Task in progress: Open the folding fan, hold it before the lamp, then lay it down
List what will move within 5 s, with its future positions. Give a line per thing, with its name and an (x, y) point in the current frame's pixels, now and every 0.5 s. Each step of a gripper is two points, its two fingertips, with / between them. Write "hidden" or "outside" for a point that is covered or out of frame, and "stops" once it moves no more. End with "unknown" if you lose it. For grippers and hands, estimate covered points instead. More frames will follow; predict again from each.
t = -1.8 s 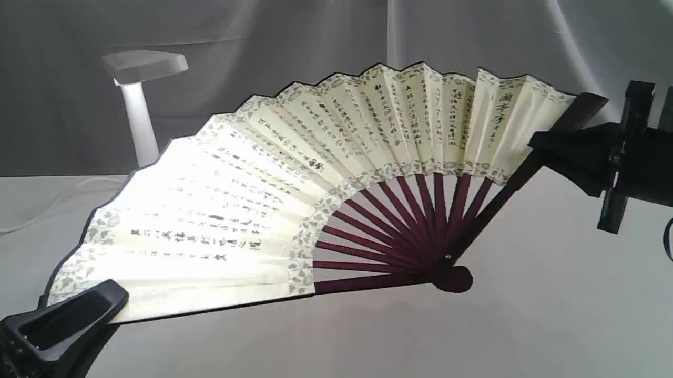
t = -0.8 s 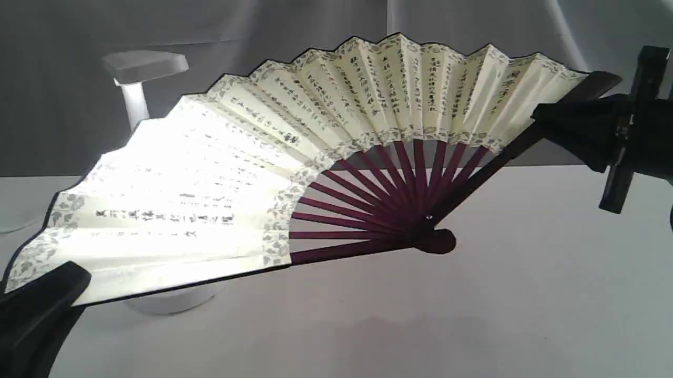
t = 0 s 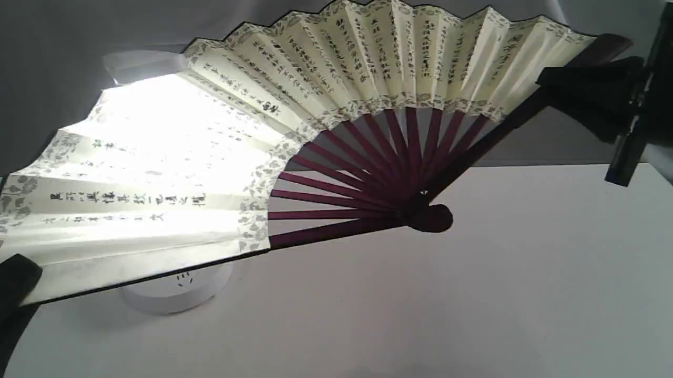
paper folding fan: (282, 149) (282, 150) (283, 153) (284, 161) (291, 170) (310, 181) (337, 195) (372, 204) (397, 218) (415, 233) (415, 242)
robot's left gripper: (33, 268)/(32, 266) (34, 269)/(33, 268) (35, 270)/(34, 269) (41, 279)/(40, 277) (53, 278)/(52, 276) (74, 288)/(74, 287) (141, 276)/(140, 275) (192, 270)/(192, 269) (233, 269)/(233, 268) (247, 285)/(247, 283) (247, 298)/(247, 297)
robot's right gripper: (536, 86)/(535, 94) (536, 87)/(535, 95) (536, 87)/(535, 95) (534, 97)/(533, 105) (532, 112)/(532, 119) (534, 124)/(535, 131) (539, 154)/(541, 161) (567, 181)/(568, 187) (583, 185)/(585, 191) (580, 211)/(581, 218) (576, 223)/(578, 229)

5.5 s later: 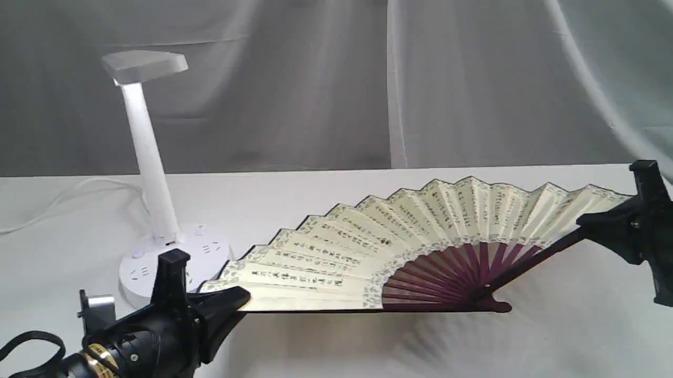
paper folding fan: (415, 251) (410, 263) (404, 266) (405, 272) (411, 283) (420, 289) stops
robot's left gripper: (248, 302)/(248, 301) (244, 307)/(244, 306) (242, 308)/(242, 307) (242, 319)/(242, 317) (247, 330)/(247, 329) (253, 347)/(254, 341) (241, 363)/(253, 325) (230, 360)/(243, 326) (182, 332)/(207, 306) (124, 330)/(159, 310) outside
robot's right gripper: (576, 229)/(578, 235) (569, 249)/(572, 260) (559, 261)/(579, 300) (547, 267)/(570, 311) (554, 236)/(578, 278) (556, 231)/(581, 272) (555, 234)/(580, 275) (552, 234)/(575, 272) (550, 232)/(572, 271) (543, 230)/(571, 262) (567, 242)/(602, 259)

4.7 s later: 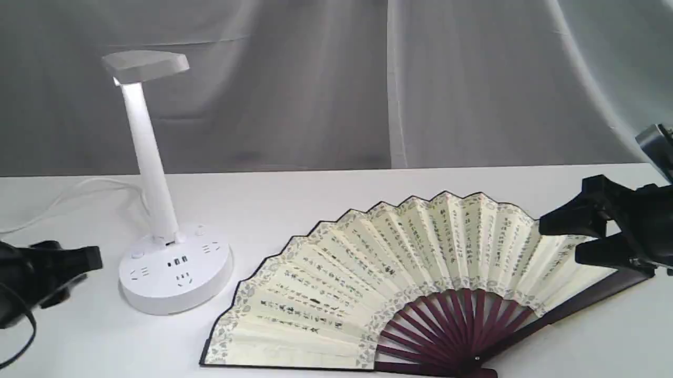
robot's left gripper: (54, 289)/(100, 274) outside outside outside (5, 309)/(5, 309) (18, 320)/(18, 320) outside outside outside outside outside
robot's right gripper: (538, 232)/(572, 259) (586, 250)/(613, 261) (597, 250)/(623, 253) (646, 307)/outside (655, 290)/(655, 290) (671, 283)/(671, 283) outside outside outside outside outside

